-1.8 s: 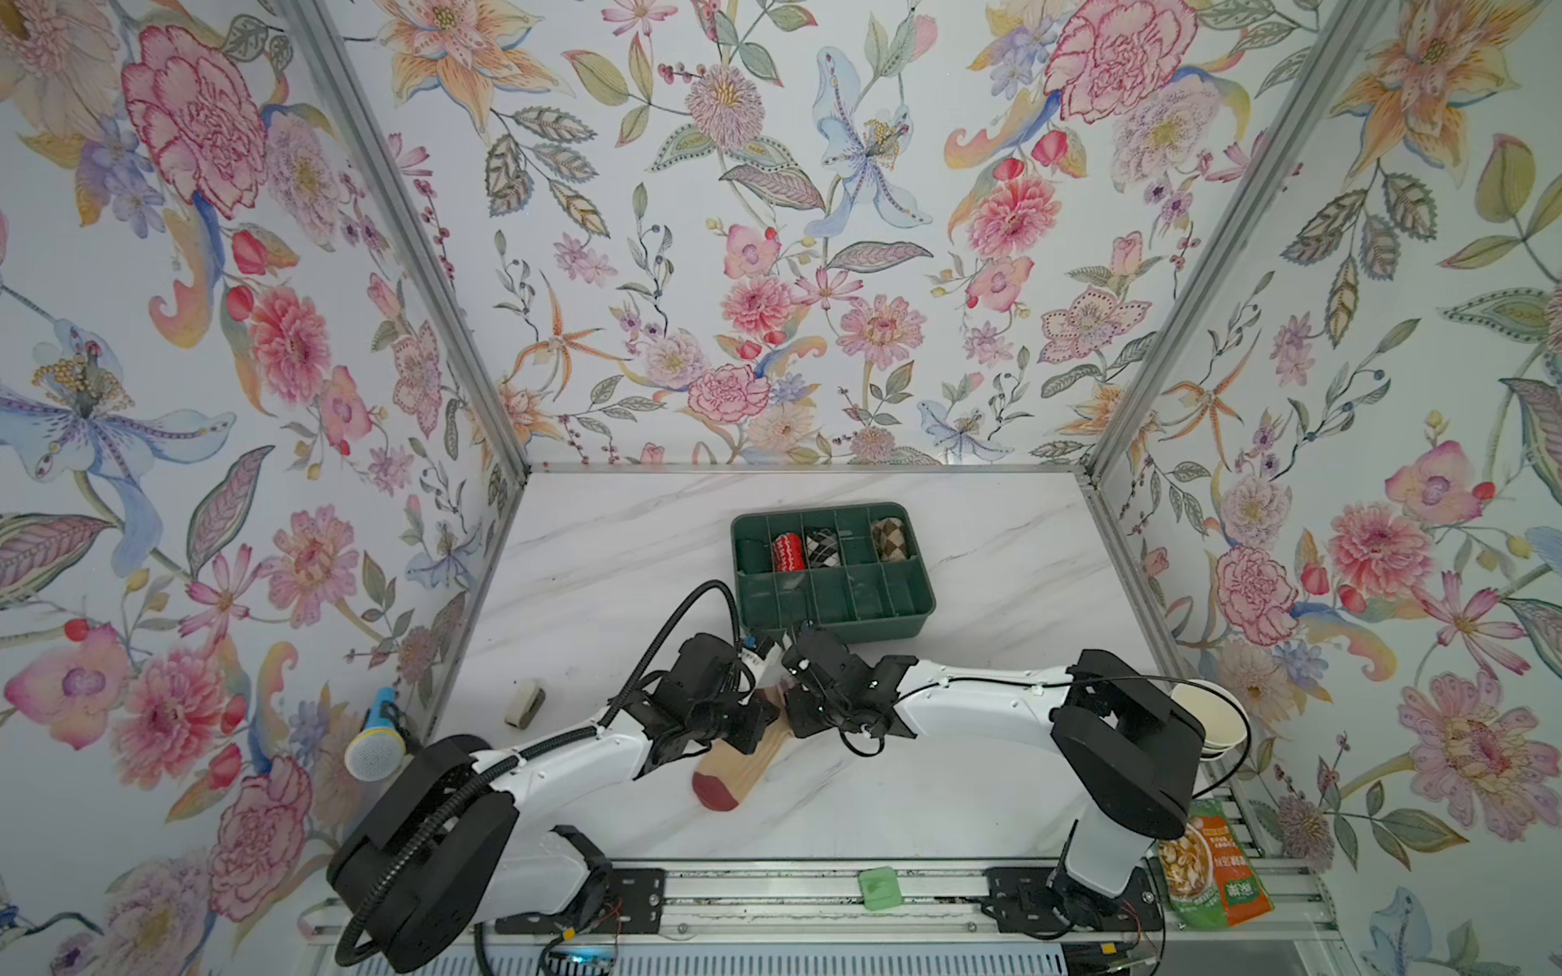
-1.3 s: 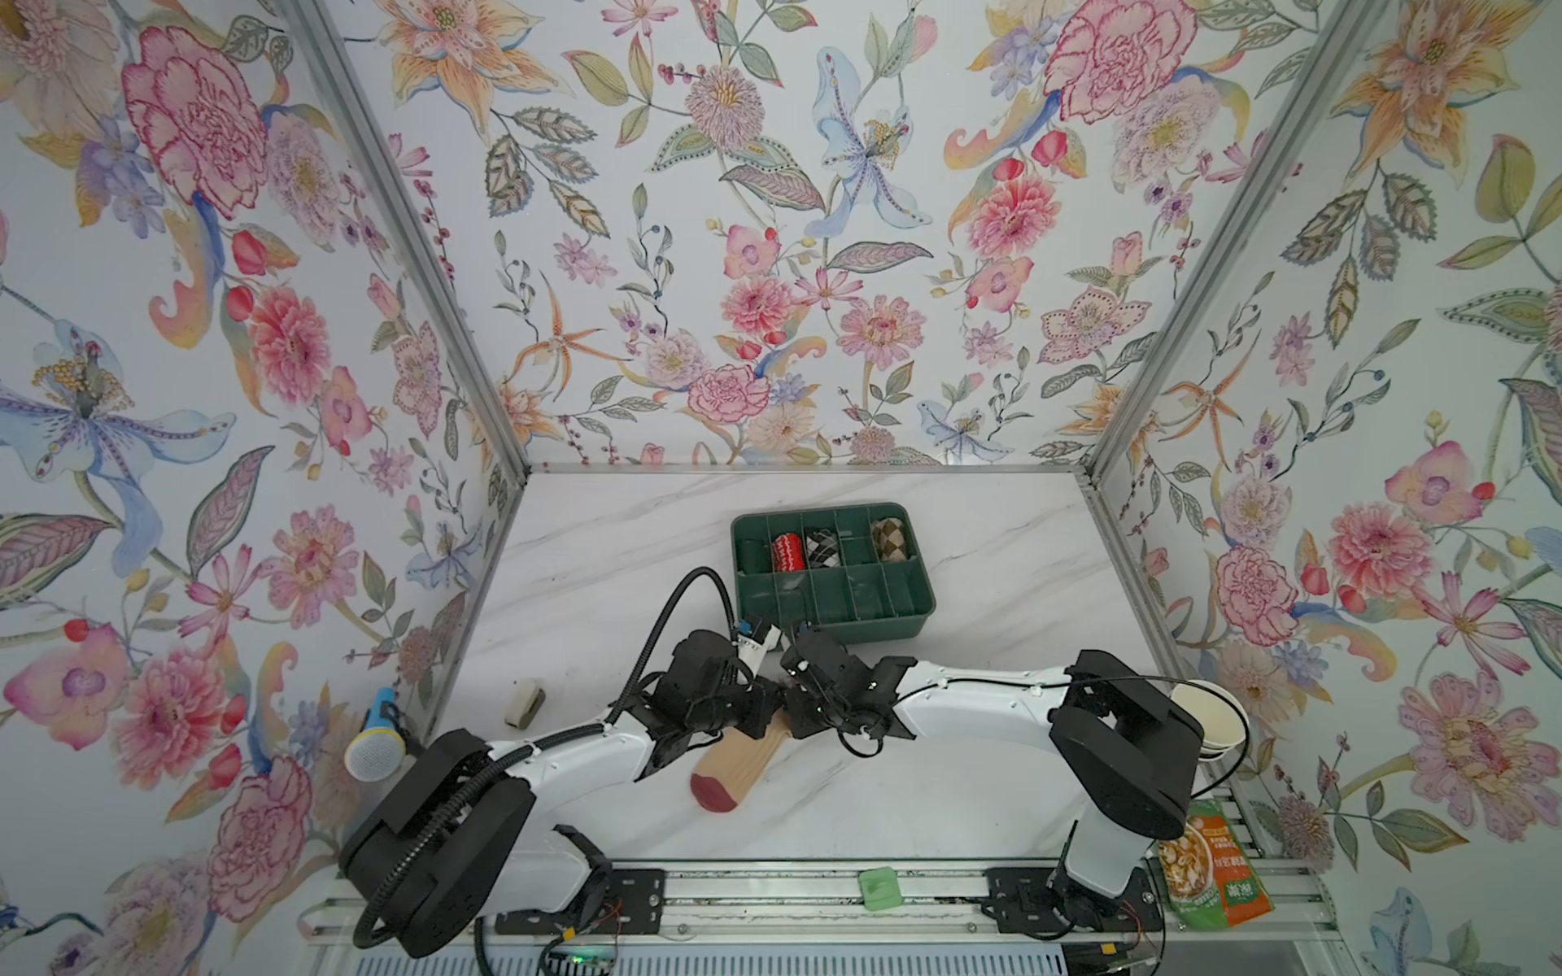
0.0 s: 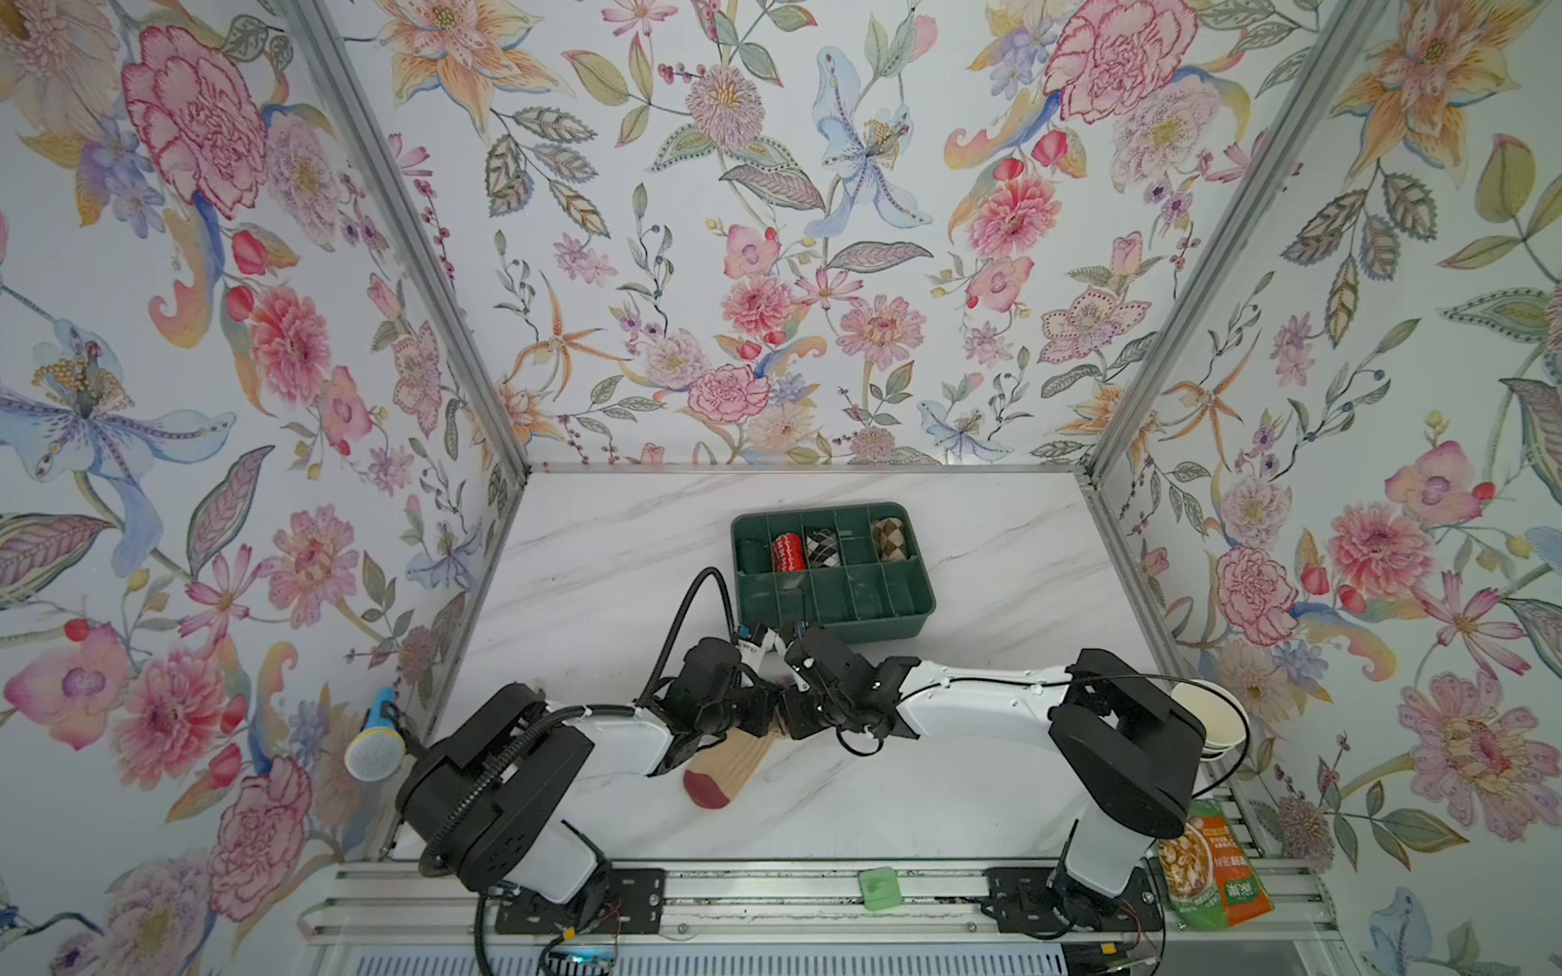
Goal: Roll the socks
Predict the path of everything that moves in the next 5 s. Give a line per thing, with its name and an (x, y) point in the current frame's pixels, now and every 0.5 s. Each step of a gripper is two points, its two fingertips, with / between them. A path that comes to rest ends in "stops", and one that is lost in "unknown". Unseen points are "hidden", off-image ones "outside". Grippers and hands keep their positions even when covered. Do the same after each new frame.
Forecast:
robot's right gripper: (780, 711)/(788, 708) (786, 698)/(797, 694) (785, 711)/(790, 711) (778, 717)/(781, 717) (785, 715)/(785, 715) (785, 715)/(785, 715) (786, 715)/(787, 715) (790, 690)/(800, 689) (822, 719)/(836, 722) (813, 723)/(826, 726) (800, 719)/(813, 722)

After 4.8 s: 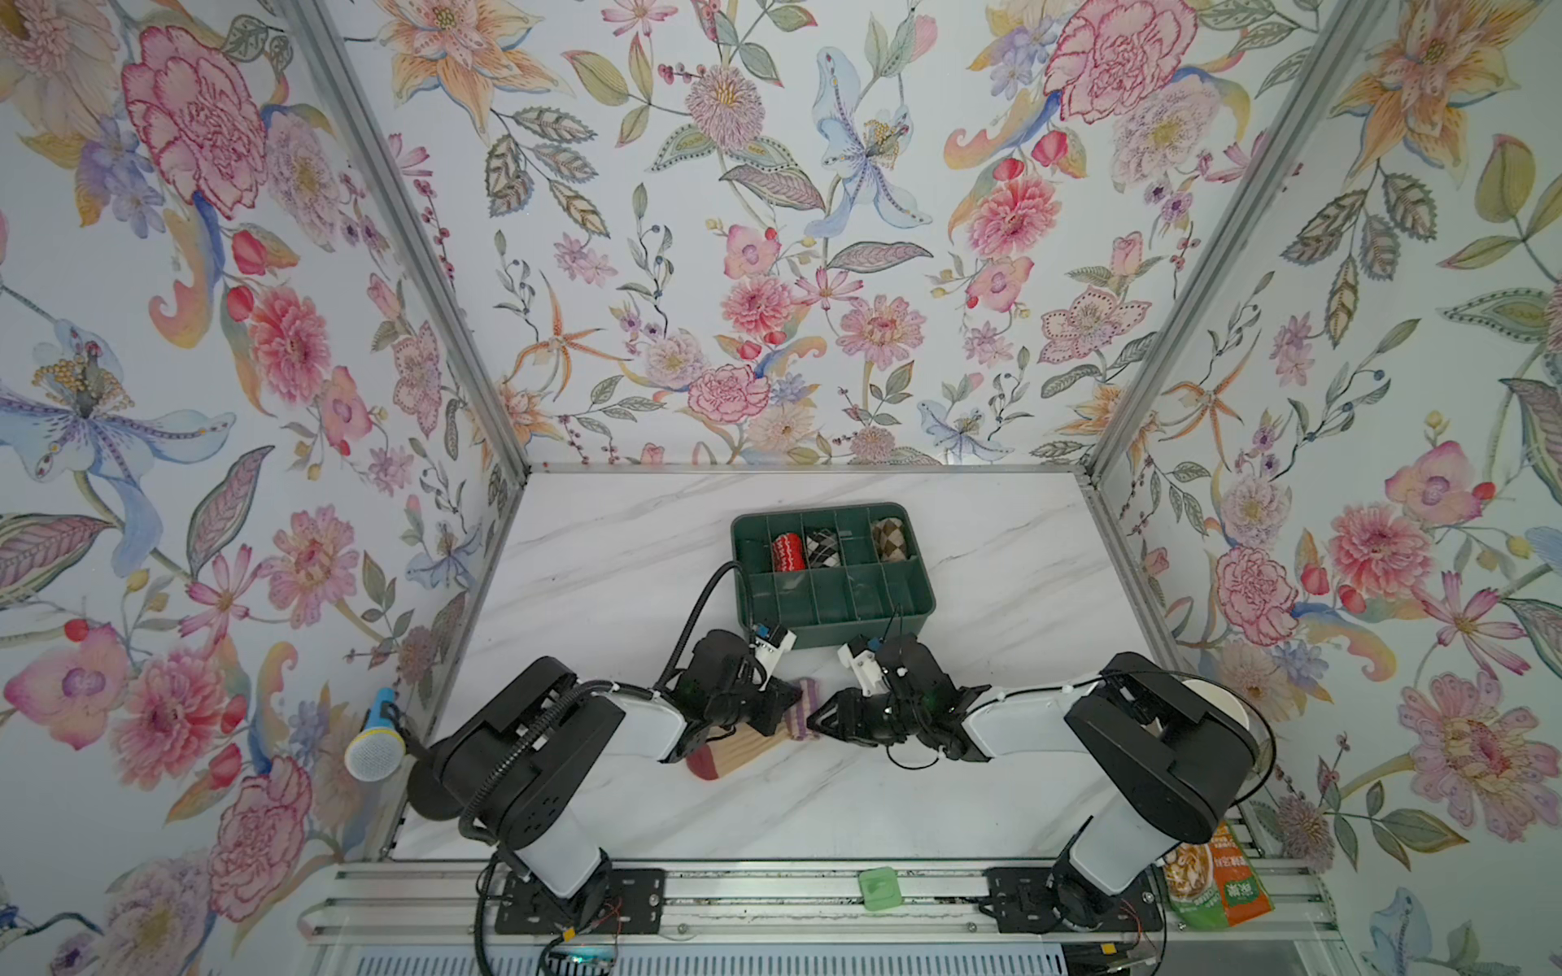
tan sock with maroon toe: (754, 730) (755, 724) (756, 719) (757, 715) (761, 711) (767, 705) (770, 705) (773, 705) stops
robot's left gripper: (800, 696)/(801, 696) (799, 696)/(801, 696) (797, 696)/(798, 697) (775, 692)/(779, 694) (758, 723)/(759, 724) (769, 717)/(769, 717) (800, 678)/(801, 679) (822, 697)/(823, 698) stops
robot's right gripper: (808, 723)/(821, 727) (794, 716)/(808, 719) (797, 718)/(802, 719) (809, 715)/(815, 715) (815, 713)/(821, 713) (831, 707)/(837, 706) (831, 707)/(837, 705) (831, 707)/(837, 705) (832, 705)/(840, 703) (837, 702)/(864, 696) (865, 695)/(880, 693)

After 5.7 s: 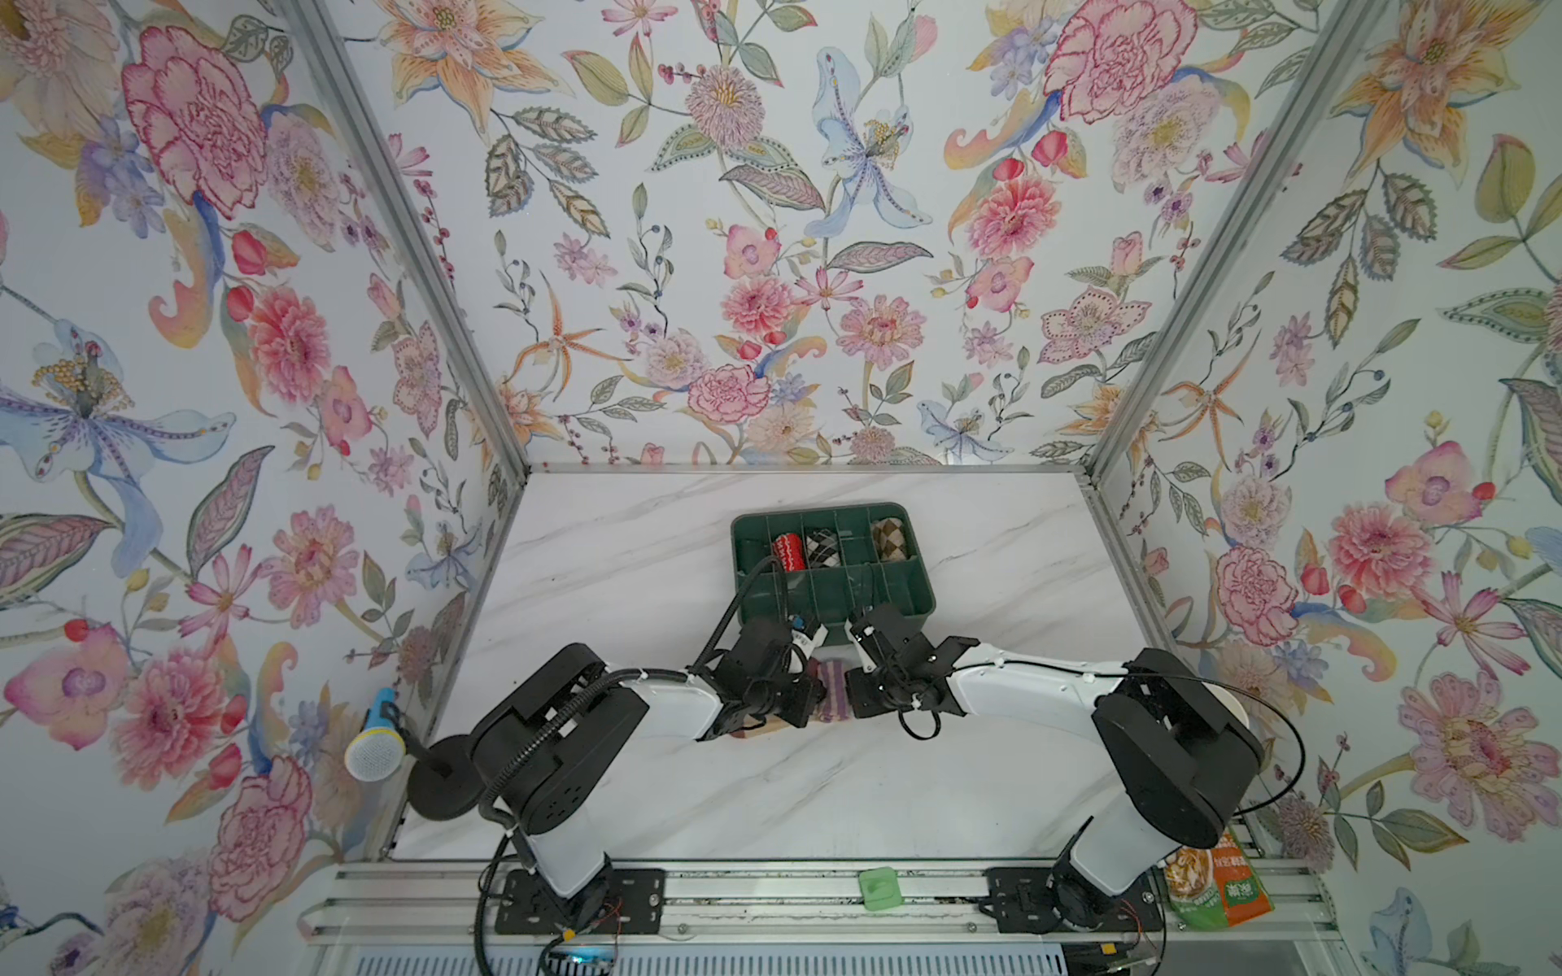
robot's left gripper: (824, 693)/(826, 694) (818, 691)/(819, 691) (808, 691)/(812, 693) (800, 692)/(804, 693) (801, 694)/(805, 696) (805, 697)/(807, 698) (811, 690)/(813, 690) (813, 685)/(815, 685) (802, 689)/(809, 691) (788, 693)/(792, 694) (794, 687)/(795, 688)
robot's right gripper: (847, 696)/(862, 693) (838, 691)/(852, 687) (827, 688)/(842, 683) (815, 689)/(830, 686) (802, 690)/(821, 687) (799, 690)/(818, 689) (800, 683)/(814, 683) (808, 677)/(811, 677) (812, 685)/(816, 684) (805, 692)/(809, 690) (801, 691)/(805, 690)

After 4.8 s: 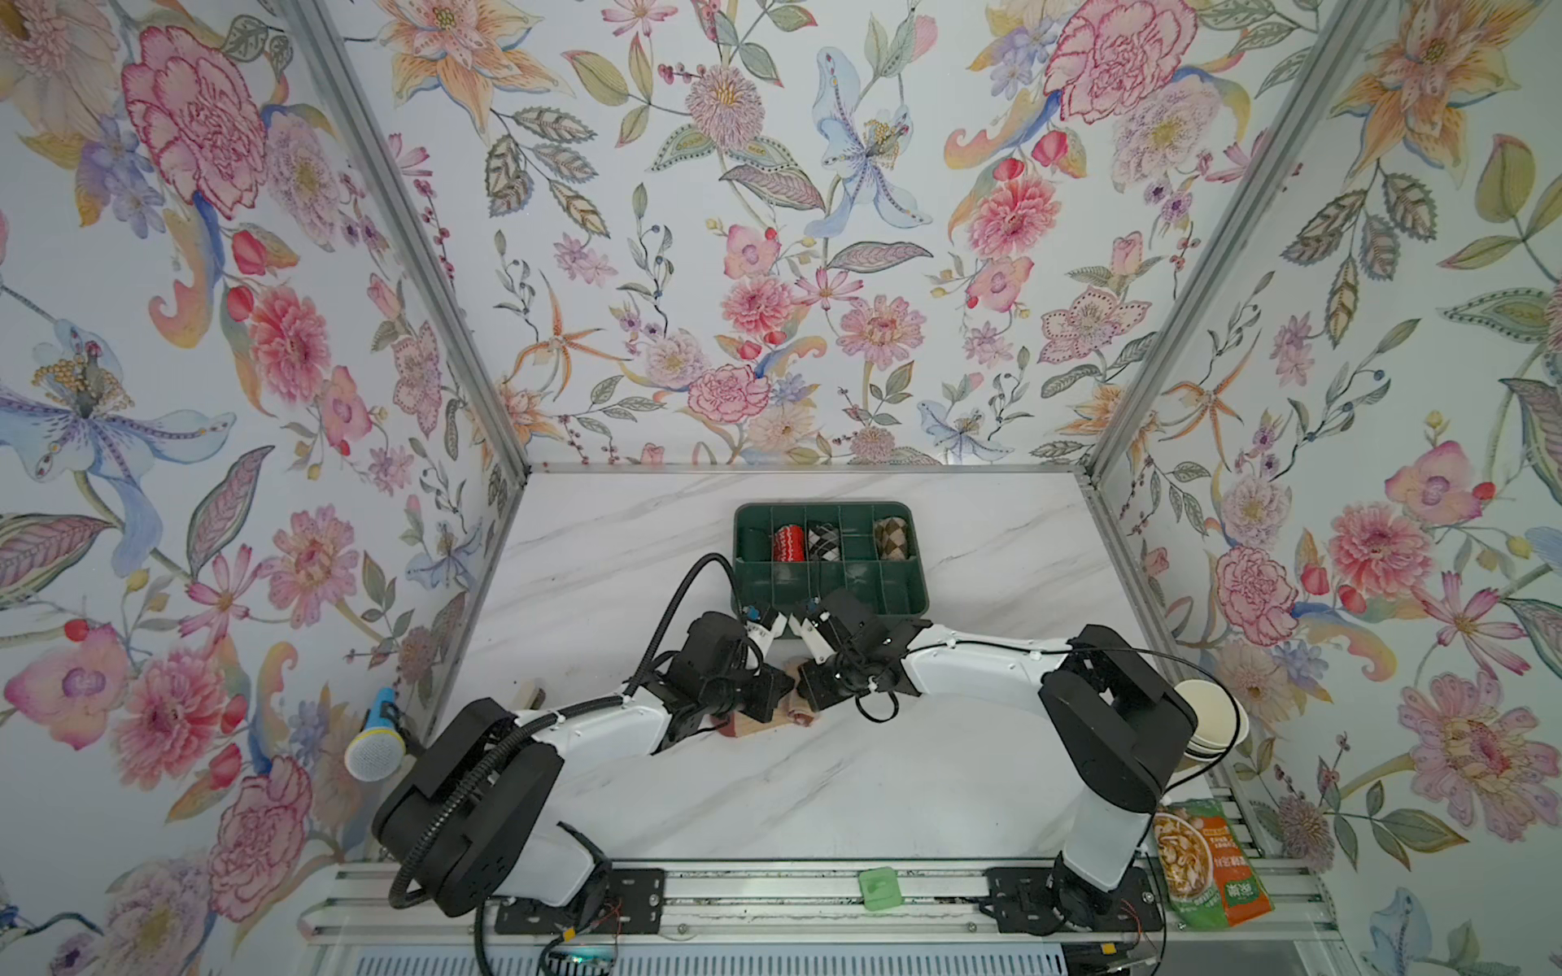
robot's right gripper: (802, 692)/(805, 690) (801, 691)/(805, 690) (799, 692)/(808, 688) (805, 693)/(825, 688) (810, 670)/(816, 670) (803, 683)/(807, 683) (794, 683)/(800, 682) (811, 682)/(824, 682) (821, 699)/(835, 702) (810, 697)/(823, 700) (807, 689)/(819, 693)

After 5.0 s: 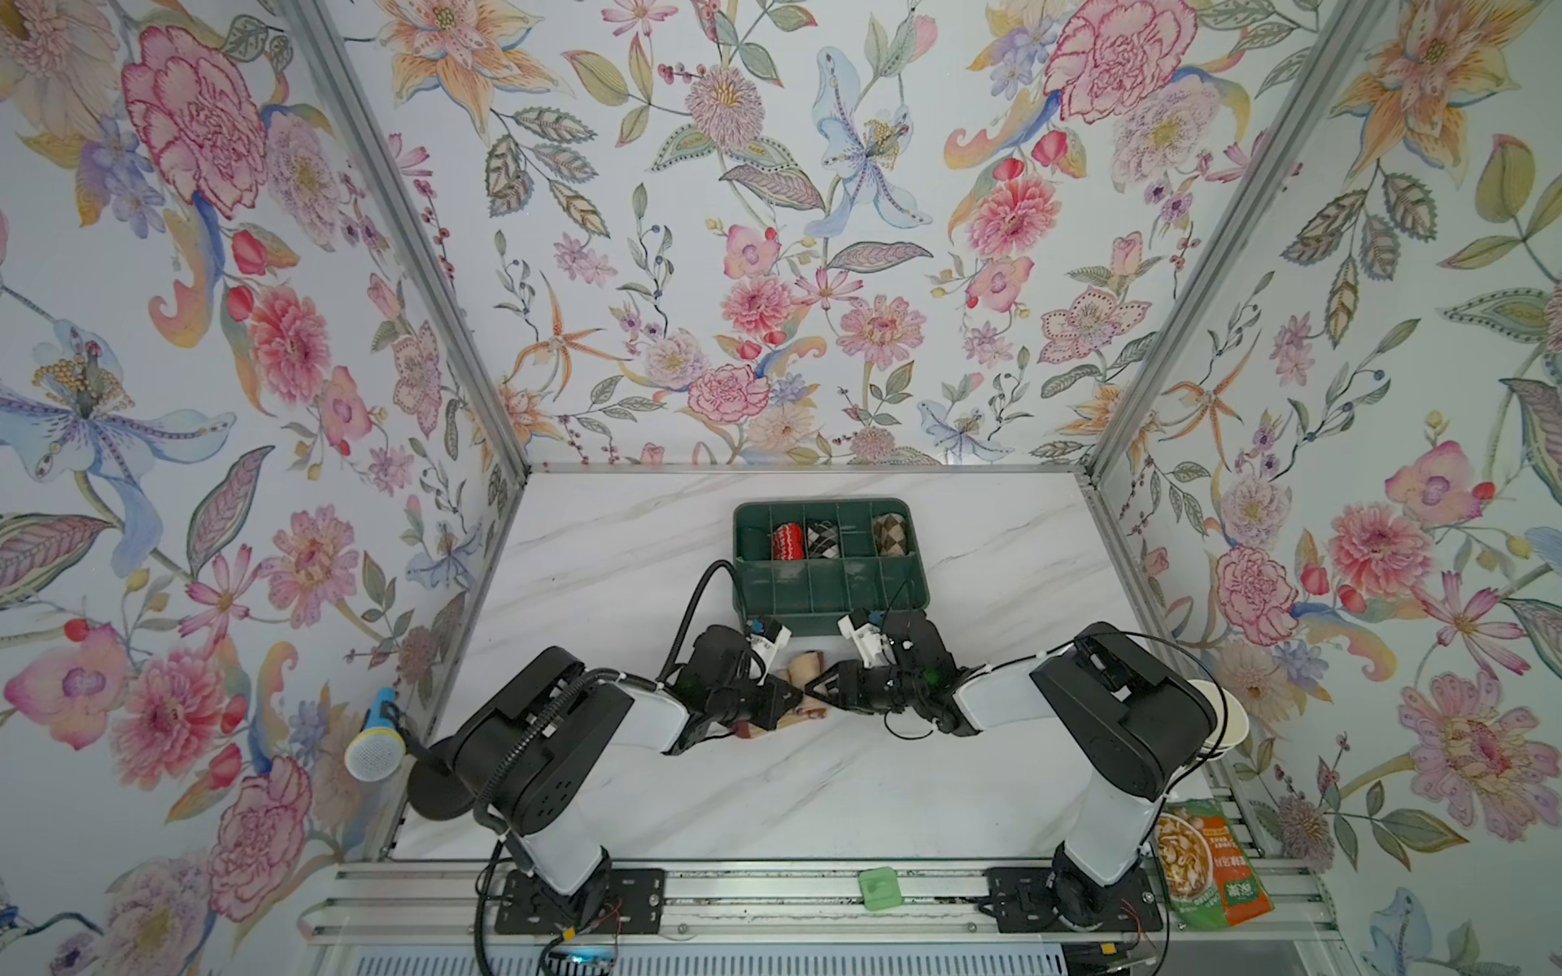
tan sock with maroon toe: (779, 698) (776, 700) (780, 706) (781, 709) (781, 710) (781, 710) (785, 711) (785, 718) (780, 724) stops
robot's right gripper: (807, 689)/(819, 693) (804, 689)/(814, 688) (812, 691)/(821, 687) (812, 694)/(821, 690) (810, 696)/(819, 691) (810, 697)/(818, 693) (808, 702)/(826, 693) (838, 672)/(859, 667) (828, 696)/(845, 692) (814, 705)/(829, 701) (809, 711)/(823, 708)

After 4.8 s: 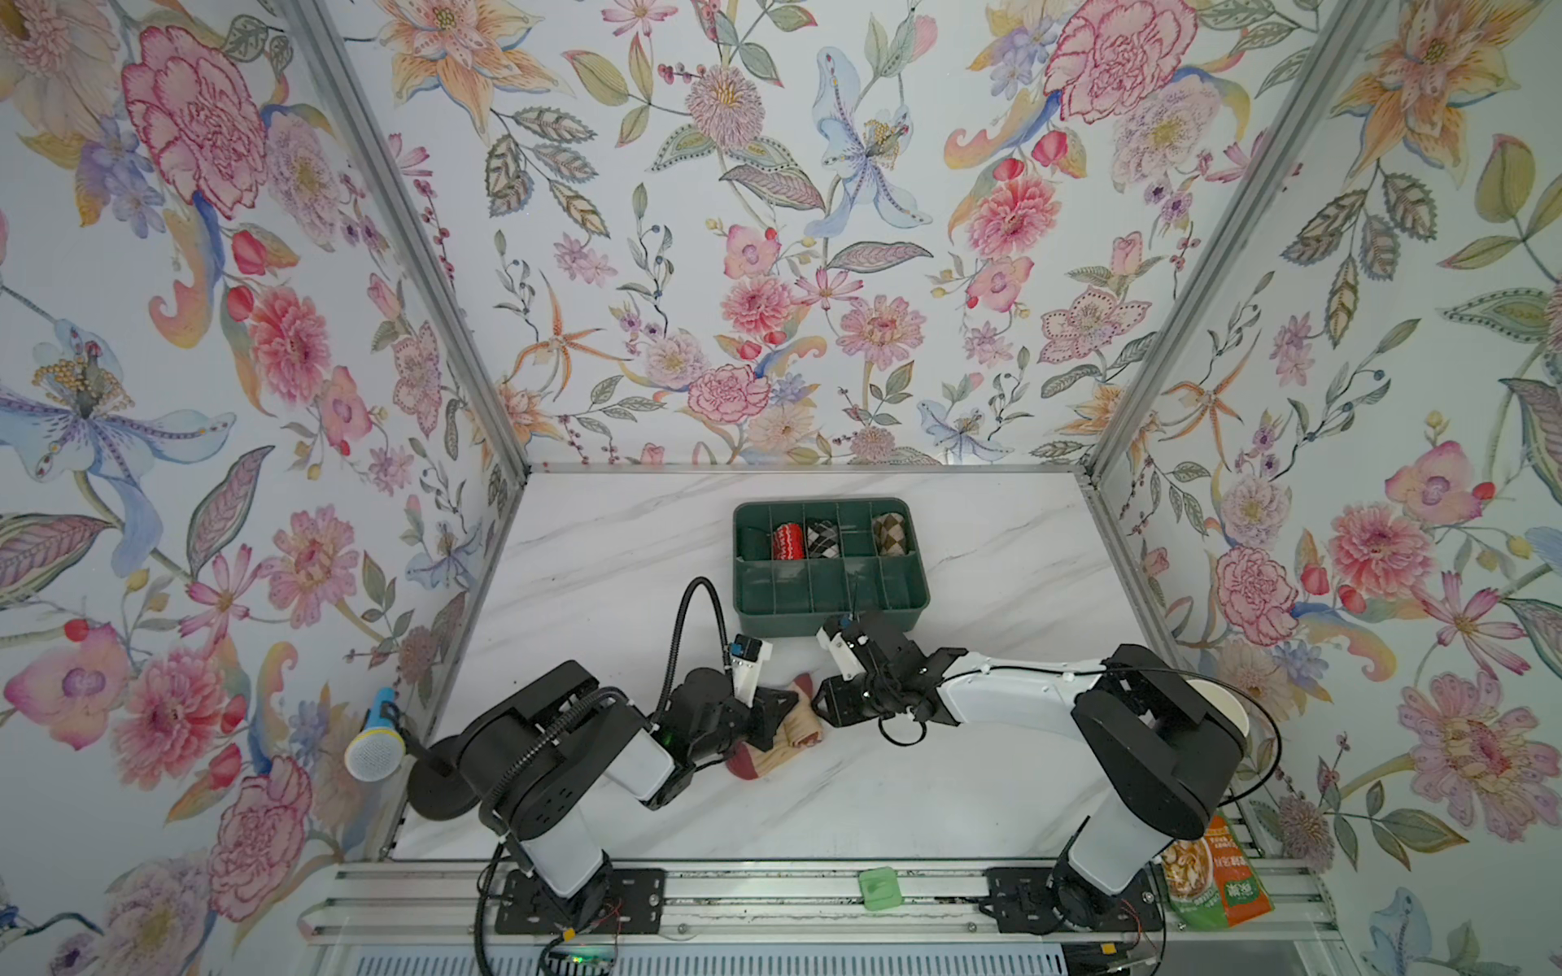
tan sock with maroon toe: (776, 730) (772, 733) (767, 736) (766, 737) (766, 737) (768, 735) (774, 729) (779, 725) (791, 716) (799, 708) (803, 703)
robot's left gripper: (796, 699)/(797, 699) (791, 702)/(792, 702) (786, 706)/(787, 706) (784, 708)/(785, 708) (784, 708)/(785, 709) (786, 705)/(787, 705) (770, 702)/(771, 703) (765, 736)/(766, 737) (777, 730)/(778, 730) (795, 714)/(796, 714) (795, 707)/(796, 707)
robot's right gripper: (812, 708)/(826, 705) (803, 711)/(817, 710) (788, 705)/(800, 705) (791, 715)/(808, 716) (784, 725)/(801, 725) (789, 724)/(794, 723) (799, 715)/(804, 714) (803, 713)/(809, 711) (814, 701)/(820, 699) (832, 689)/(837, 686) (832, 689)/(837, 686)

